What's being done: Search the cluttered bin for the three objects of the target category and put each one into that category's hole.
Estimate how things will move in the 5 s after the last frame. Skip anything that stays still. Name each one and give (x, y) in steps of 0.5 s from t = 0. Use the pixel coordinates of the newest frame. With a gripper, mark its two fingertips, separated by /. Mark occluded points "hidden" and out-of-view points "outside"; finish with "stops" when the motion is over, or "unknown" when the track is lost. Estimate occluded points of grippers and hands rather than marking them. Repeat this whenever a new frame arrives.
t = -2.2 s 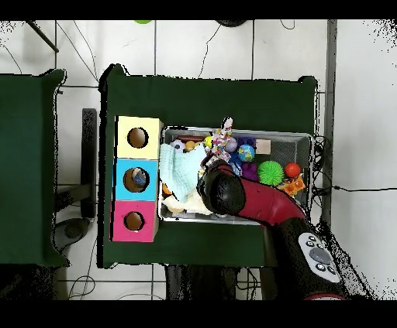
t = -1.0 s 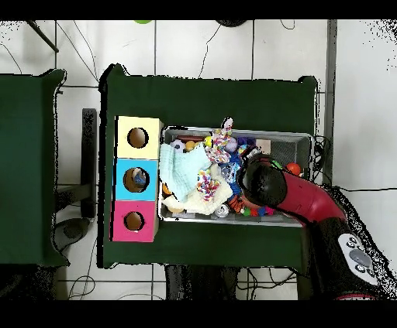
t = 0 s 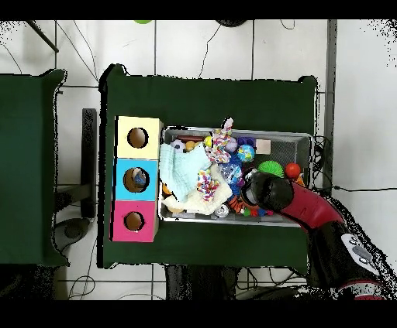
crumpled clear plastic wrapper: (230, 173) (228, 175) (227, 175) (225, 173) (222, 171) (220, 170) (219, 169) hidden hidden (222, 174) (222, 174)
gripper: (251, 175)/(258, 183) (245, 183)/(252, 192) (242, 181)/(248, 191) (231, 177)/(237, 186) (227, 175)/(233, 185) (222, 169)/(228, 179) (223, 157)/(229, 166) (219, 163)/(226, 171) (220, 169)/(228, 177) (220, 178)/(228, 186) (219, 185)/(228, 192)

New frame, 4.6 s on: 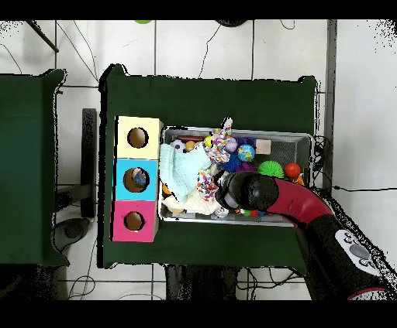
gripper: (219, 180)/(228, 188) (218, 185)/(227, 192) (216, 187)/(226, 194) (218, 175)/(229, 181) (217, 164)/(229, 168) (215, 165)/(227, 168) (205, 169)/(217, 171) (202, 176)/(214, 176) (204, 175)/(216, 176) (210, 172)/(222, 173) (223, 171)/(235, 173)

